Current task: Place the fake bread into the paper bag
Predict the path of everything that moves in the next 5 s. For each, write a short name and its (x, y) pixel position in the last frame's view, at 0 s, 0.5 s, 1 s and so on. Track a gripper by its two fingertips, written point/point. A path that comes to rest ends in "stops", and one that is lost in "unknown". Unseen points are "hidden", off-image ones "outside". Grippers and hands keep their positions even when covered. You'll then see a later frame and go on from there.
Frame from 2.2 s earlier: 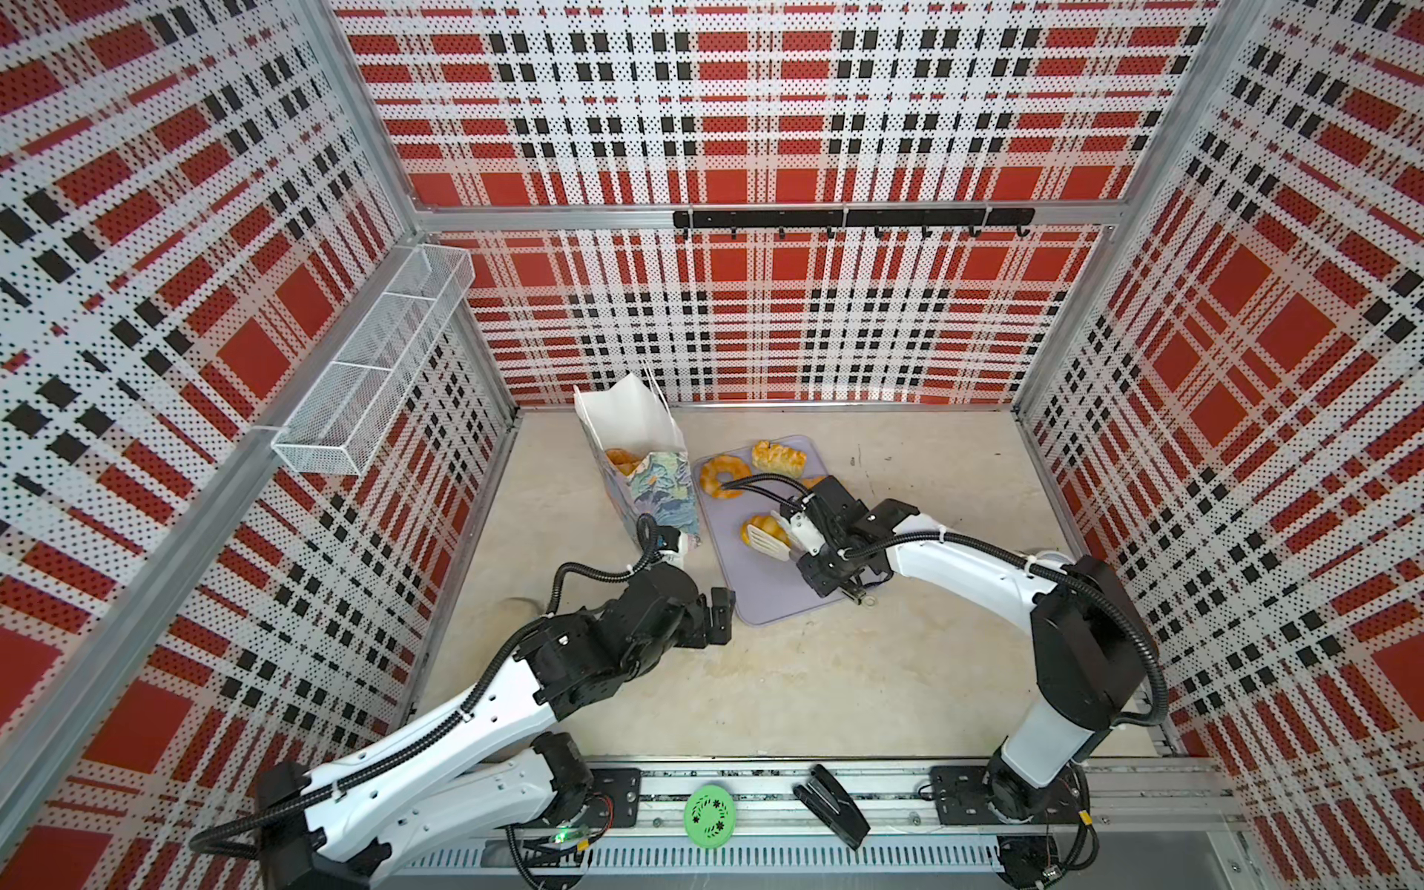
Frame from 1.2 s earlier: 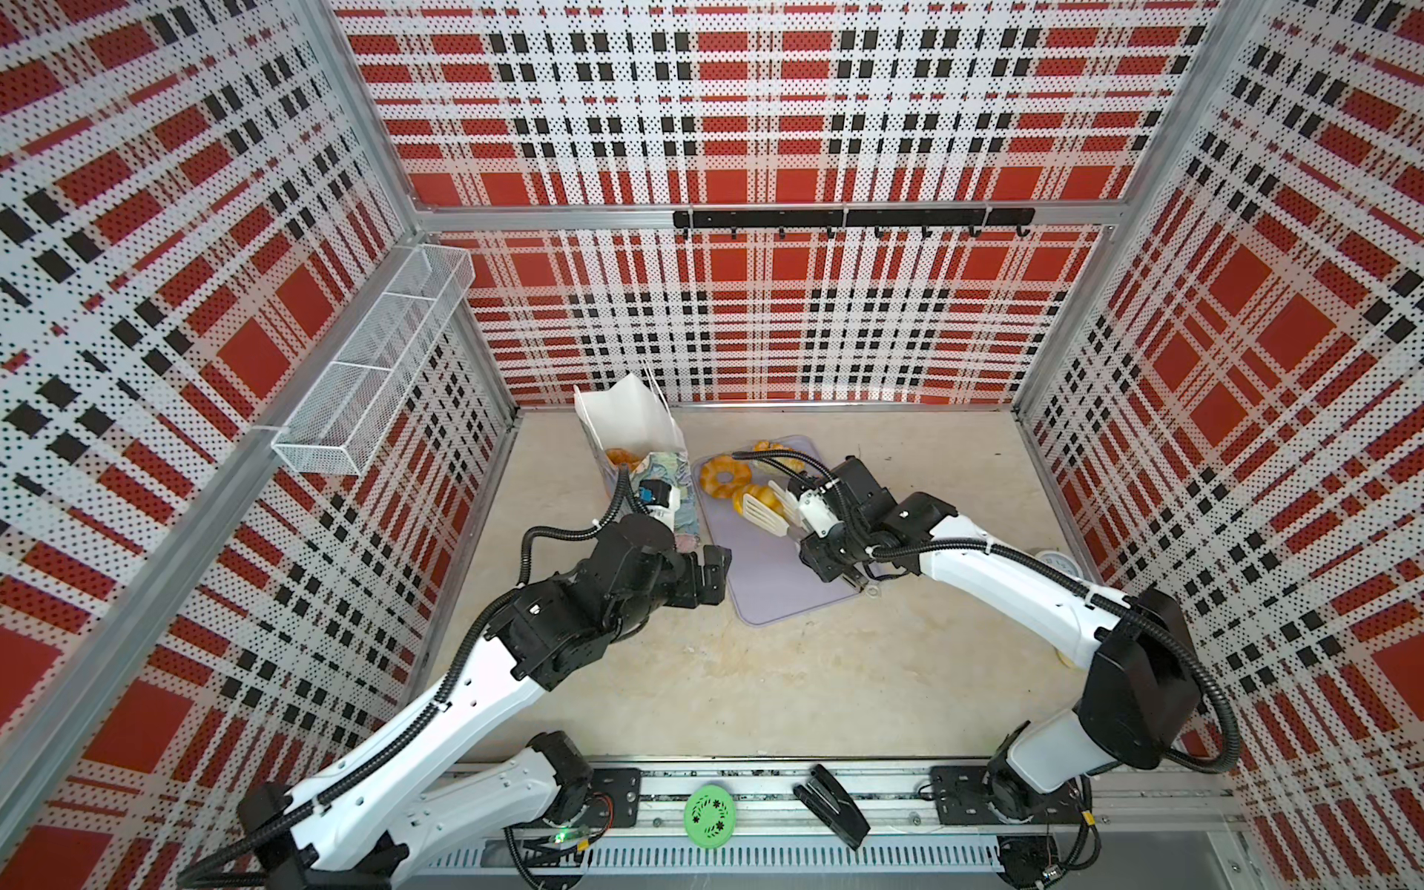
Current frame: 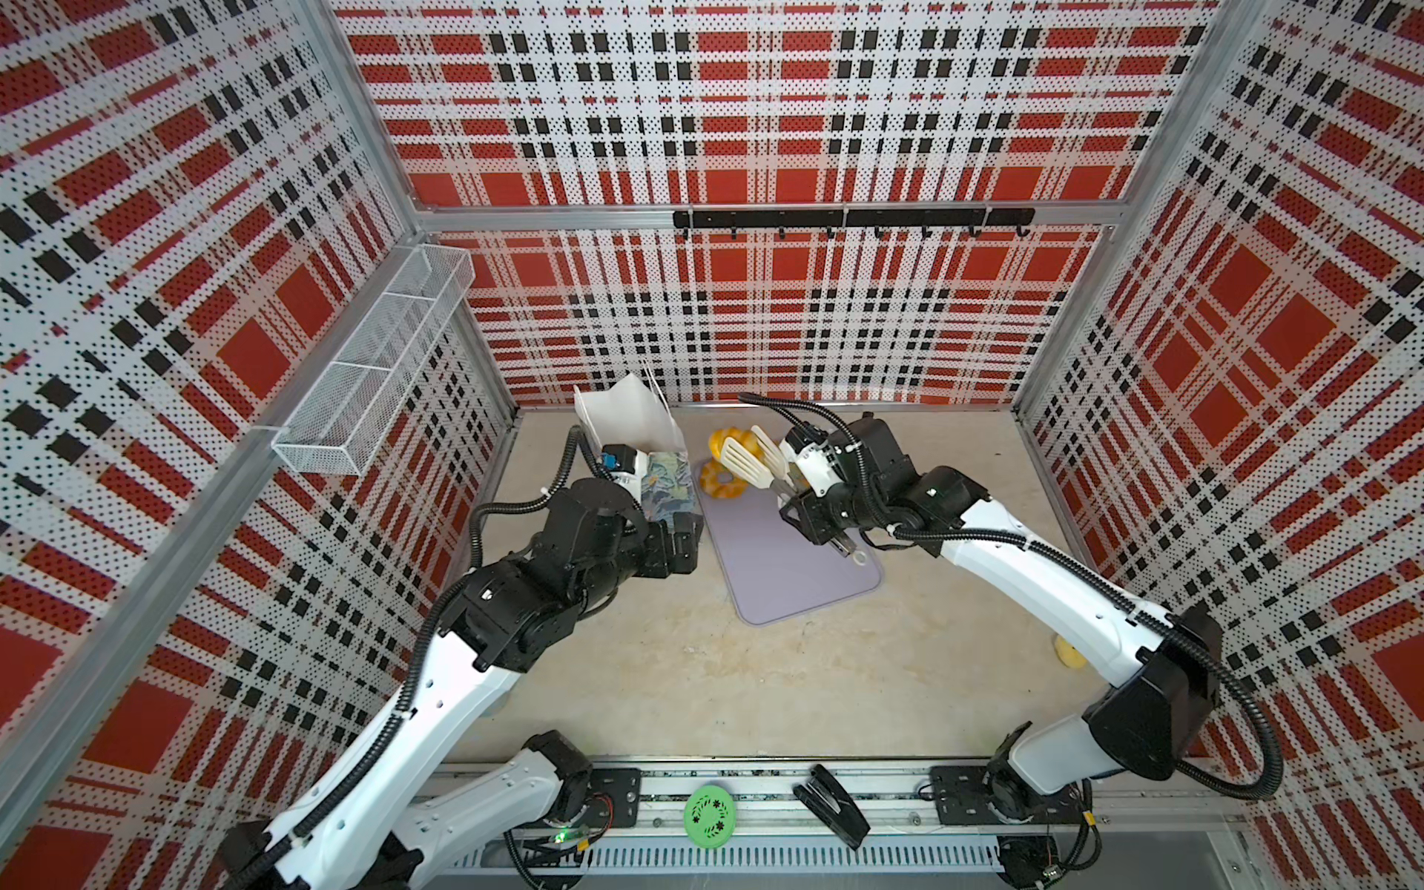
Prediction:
golden bread bun: (734, 447) (711, 414) (677, 395) (643, 392) (631, 397) hidden hidden hidden hidden hidden hidden
robot's left gripper: (636, 519)/(699, 522) (614, 512)/(678, 512) (594, 508)/(658, 504) (575, 506)/(638, 497) (566, 511)/(627, 500) (572, 520)/(633, 509) (591, 529)/(650, 520) (598, 532)/(658, 525) (611, 538)/(673, 533) (633, 540)/(696, 537) (665, 543)/(726, 543)
robot's right gripper: (781, 516)/(796, 506) (764, 491)/(779, 481) (730, 477)/(745, 468) (696, 470)/(710, 461) (680, 470)/(695, 461) (679, 470)/(696, 460) (677, 476)/(698, 464) (677, 477)/(701, 462) (698, 473)/(722, 455) (734, 489)/(759, 471) (783, 504)/(808, 488)

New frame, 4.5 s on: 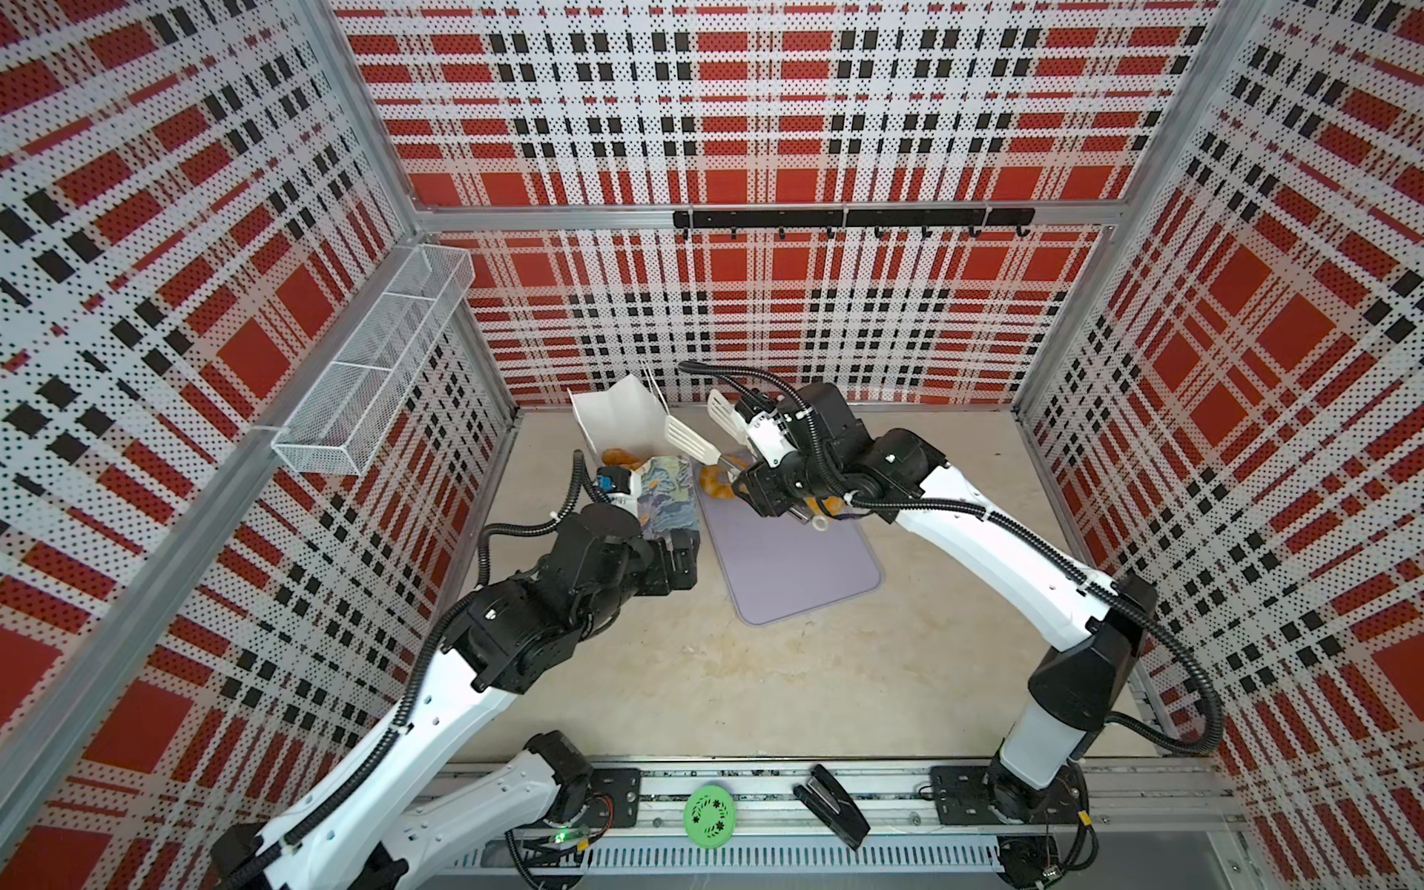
robot's left gripper: (633, 540)/(696, 537) (665, 543)/(726, 543) (690, 544)/(750, 547) (706, 551)/(766, 557) (725, 562)/(784, 571) (730, 570)/(789, 578) (731, 576)/(789, 584) stops
robot's right gripper: (734, 489)/(759, 471) (782, 504)/(808, 488) (822, 517)/(849, 504) (857, 536)/(884, 525) (870, 550)/(897, 539) (861, 554)/(886, 542) (852, 552)/(875, 541) (841, 560)/(863, 547) (851, 559)/(875, 545) (844, 552)/(868, 536) (839, 544)/(863, 529)

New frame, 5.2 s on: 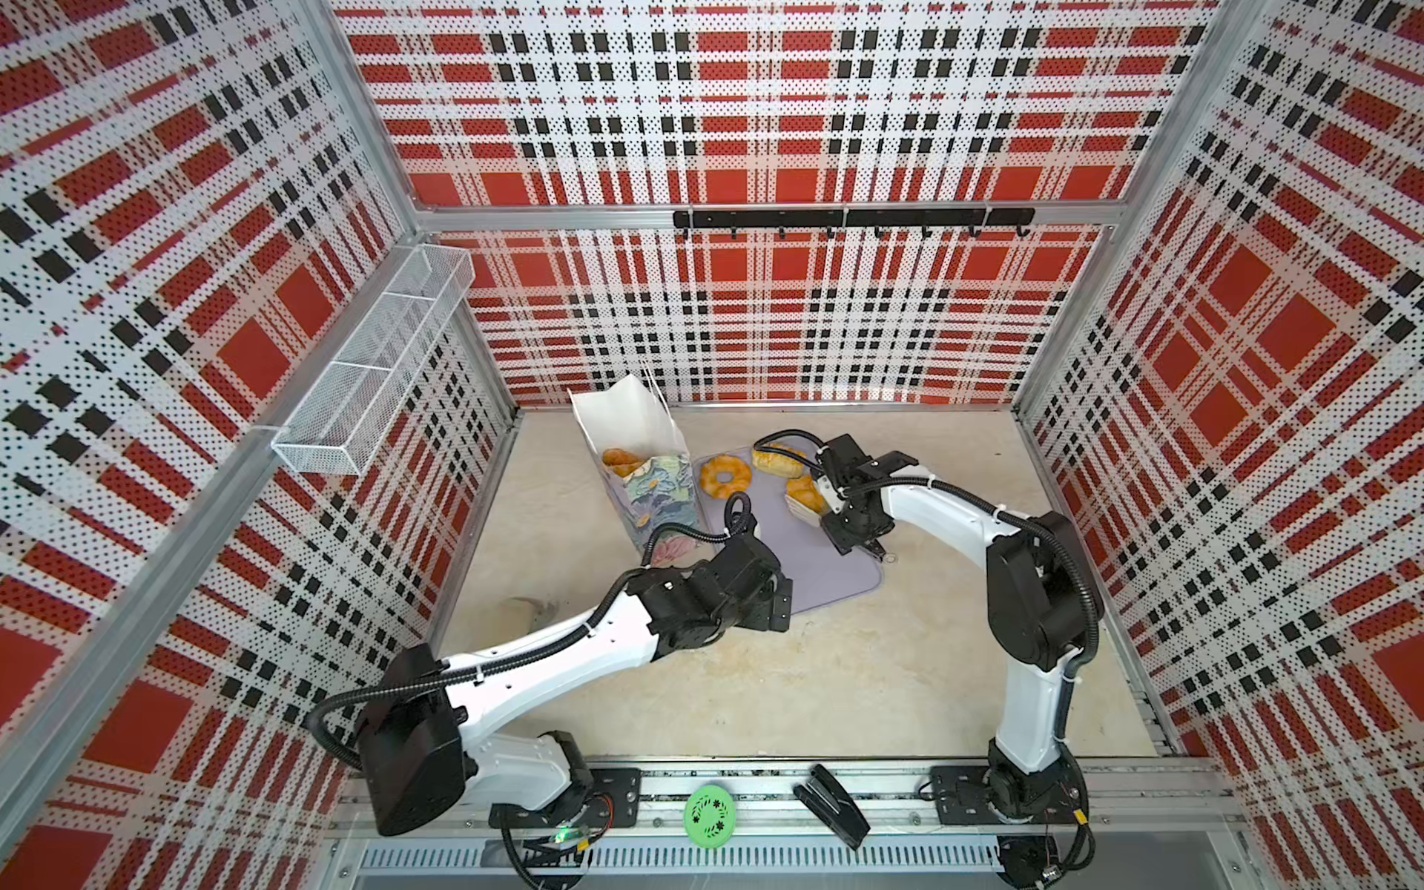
orange croissant: (805, 494) (805, 494) (806, 494) (810, 491) (809, 479) (800, 470) (782, 451) (759, 426) (719, 396) (668, 400) (643, 417)
robot's left gripper: (731, 588)/(788, 597) (727, 587)/(784, 596) (716, 582)/(775, 589) (705, 570)/(765, 578) (695, 560)/(757, 570) (684, 547)/(746, 557) (664, 534)/(728, 543) (646, 518)/(711, 529) (619, 508)/(686, 516) (589, 501)/(658, 504) (556, 514)/(626, 508)
robot's right gripper: (838, 544)/(862, 529) (843, 545)/(860, 533) (847, 547)/(863, 536) (849, 541)/(866, 530) (849, 532)/(867, 522) (841, 531)/(859, 521) (826, 514)/(844, 505) (803, 500)/(822, 490) (771, 472)/(789, 462) (726, 483)/(743, 471) (700, 494)/(716, 481)

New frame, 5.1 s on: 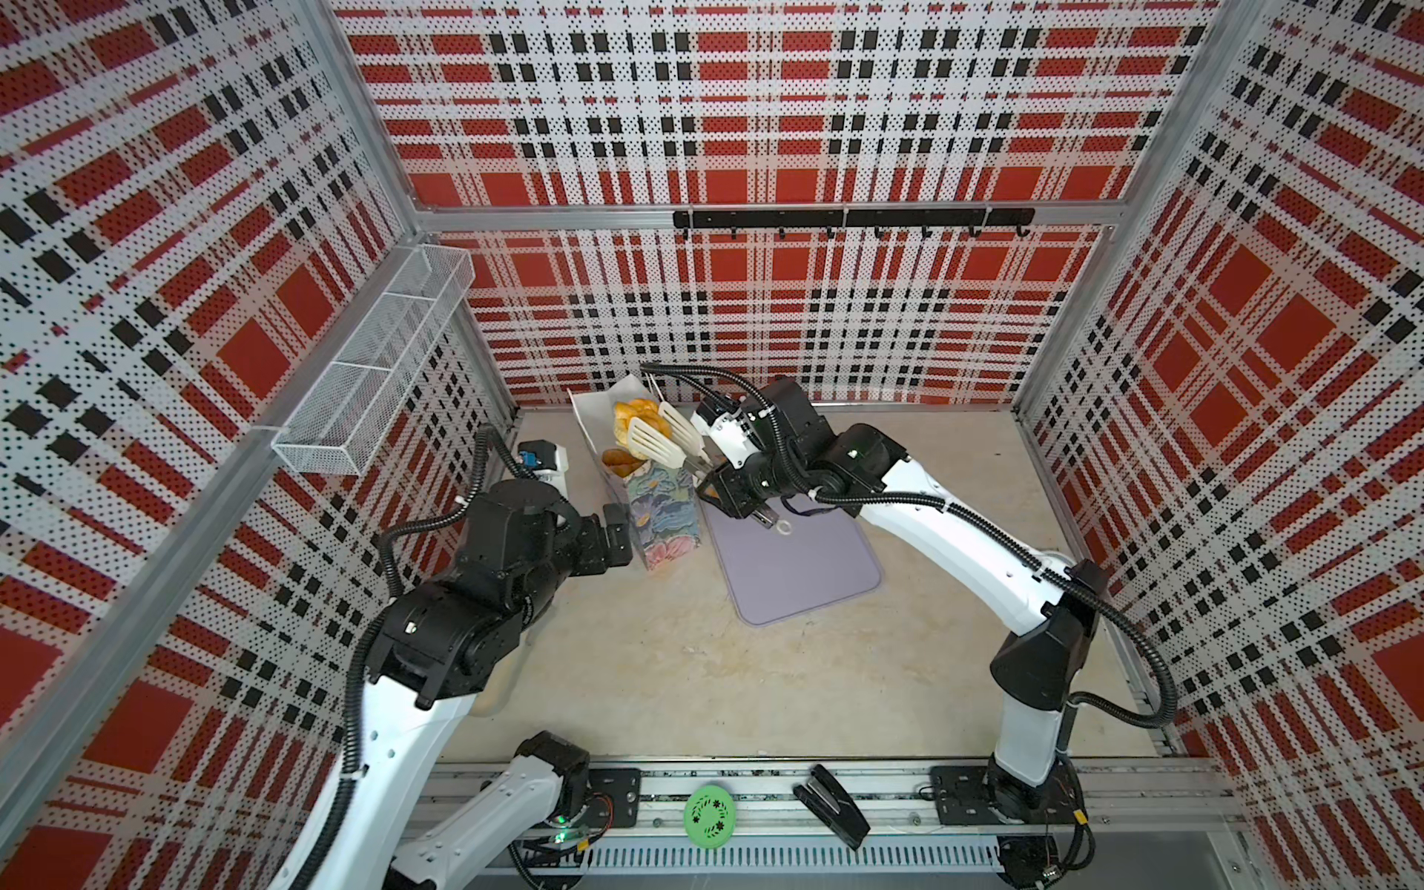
robot's left gripper: (555, 517)/(625, 511) (563, 531)/(631, 525) (572, 534)/(638, 528) (574, 533)/(640, 526) (591, 533)/(659, 529) (625, 530)/(692, 531) (659, 526)/(724, 531) (685, 544)/(748, 554) (702, 558)/(764, 568) (716, 574)/(775, 586) (730, 588)/(788, 599)
robot's right gripper: (698, 495)/(715, 482) (688, 485)/(705, 473) (684, 484)/(707, 467) (685, 485)/(710, 466) (714, 480)/(742, 458) (757, 490)/(784, 471) (798, 499)/(825, 482) (826, 513)/(853, 499) (840, 521)/(866, 506) (844, 530)/(865, 515) (839, 516)/(857, 501)

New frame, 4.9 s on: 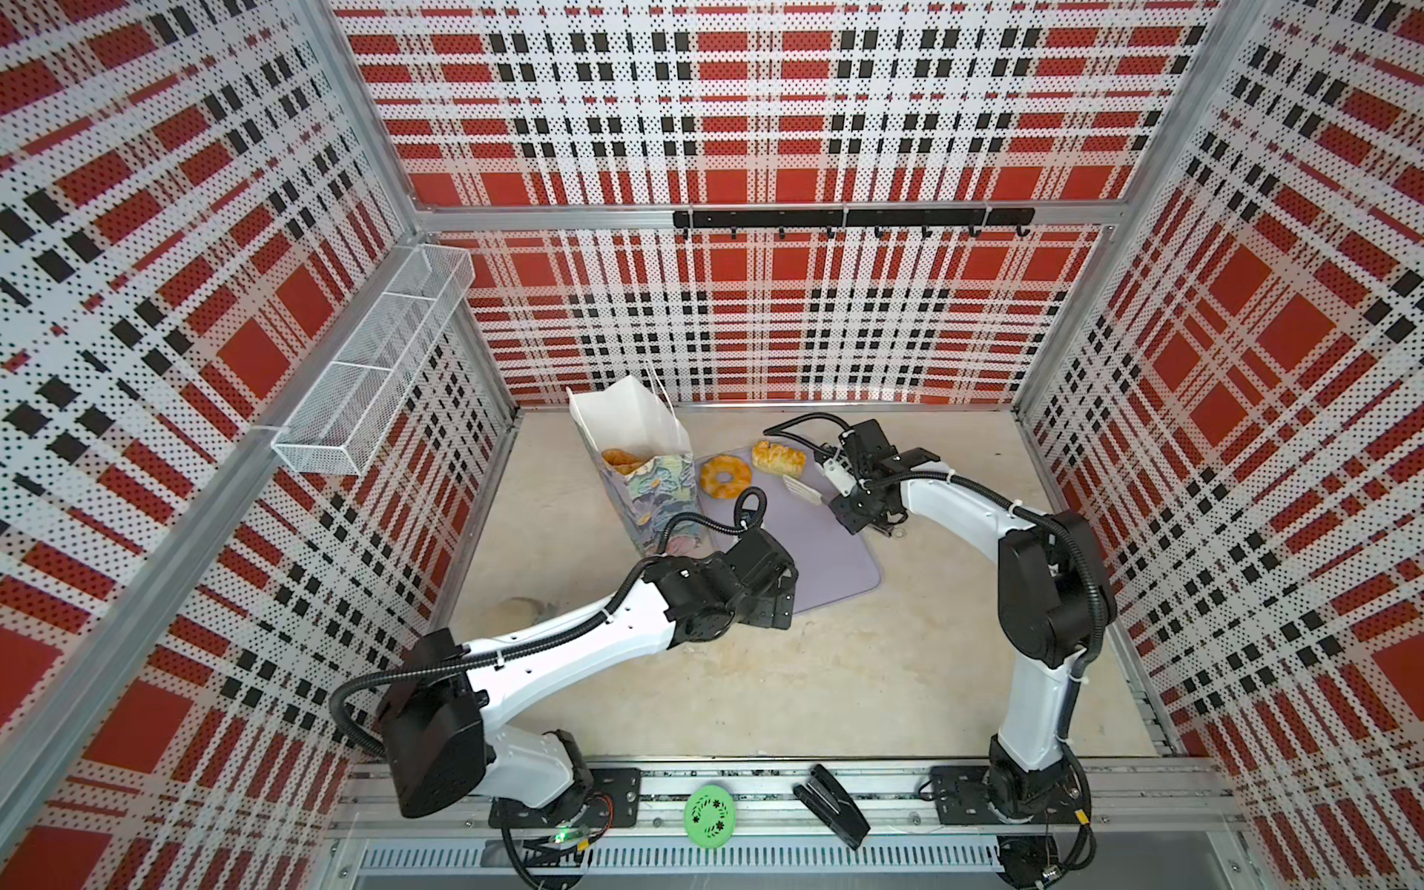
twisted bread roll: (779, 456) (778, 456) (777, 456) (775, 457) (772, 458) (770, 458) (768, 458) (767, 458) (767, 463) (782, 478) (797, 494)
robot's right gripper: (840, 519)/(859, 504) (831, 511)/(848, 496) (831, 506)/(848, 490) (830, 507)/(848, 490) (825, 510)/(841, 496) (832, 515)/(848, 499) (822, 505)/(839, 489) (810, 503)/(825, 488) (812, 509)/(823, 497) (831, 529)/(842, 519) (846, 547)/(858, 538)

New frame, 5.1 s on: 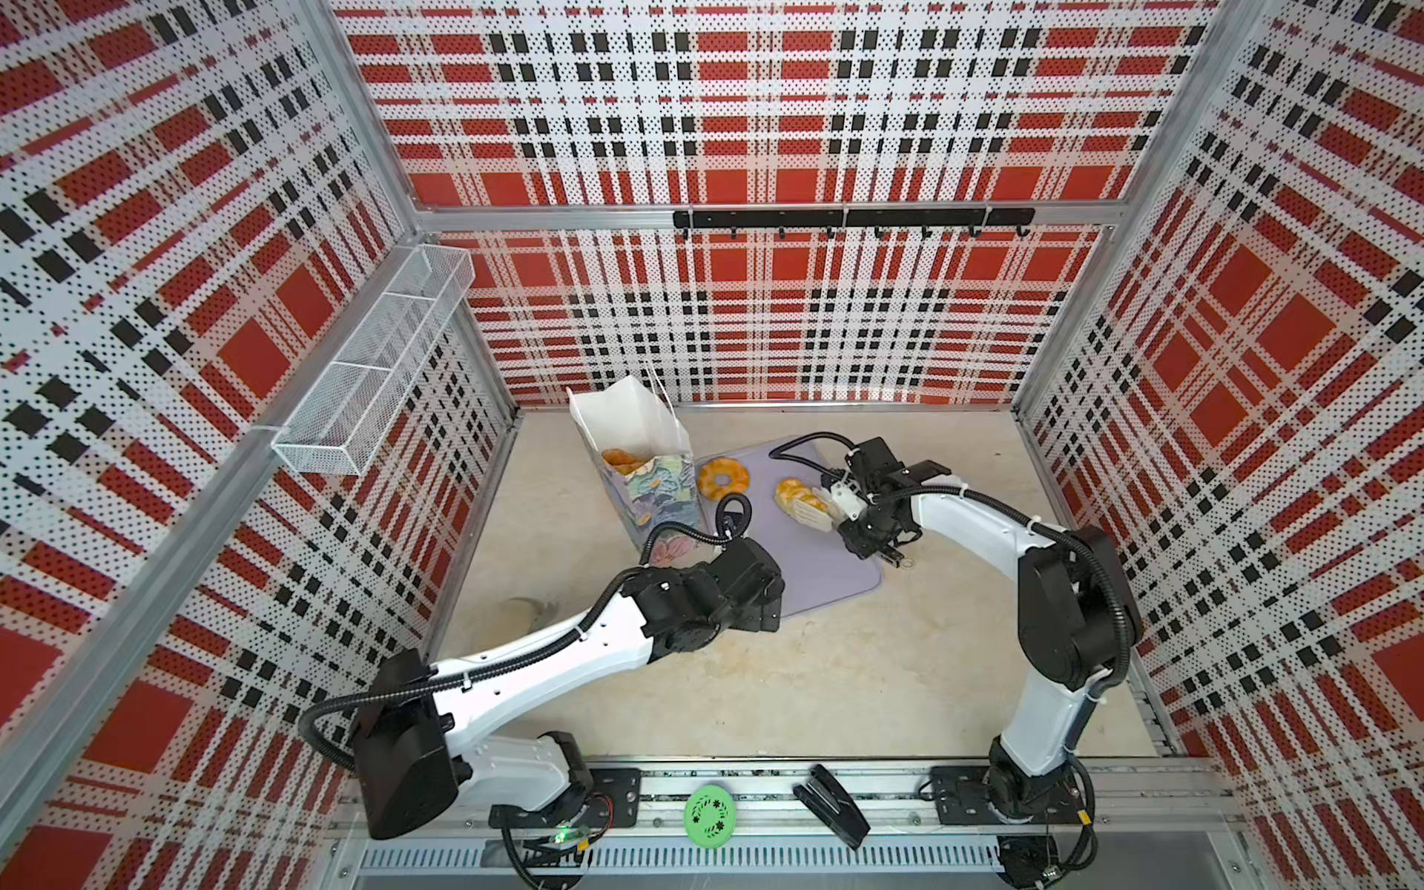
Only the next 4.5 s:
twisted bread roll: (799, 496) (799, 487) (791, 469) (777, 456) (767, 431) (742, 389) (707, 387) (671, 395) (635, 403) (636, 442)
robot's left gripper: (714, 587)/(773, 595) (715, 569)/(775, 580) (707, 544)/(768, 556) (704, 522)/(765, 535) (677, 504)/(741, 512) (646, 489)/(712, 492) (581, 486)/(651, 478) (545, 516)/(613, 500) (553, 534)/(619, 517) (560, 544)/(625, 526)
robot's right gripper: (847, 549)/(859, 540) (847, 546)/(859, 539) (844, 535)/(855, 529) (834, 533)/(843, 528) (825, 511)/(834, 506) (804, 484)/(813, 478) (746, 480)/(754, 473) (697, 483)/(707, 475) (695, 482)/(707, 471) (691, 481)/(714, 461)

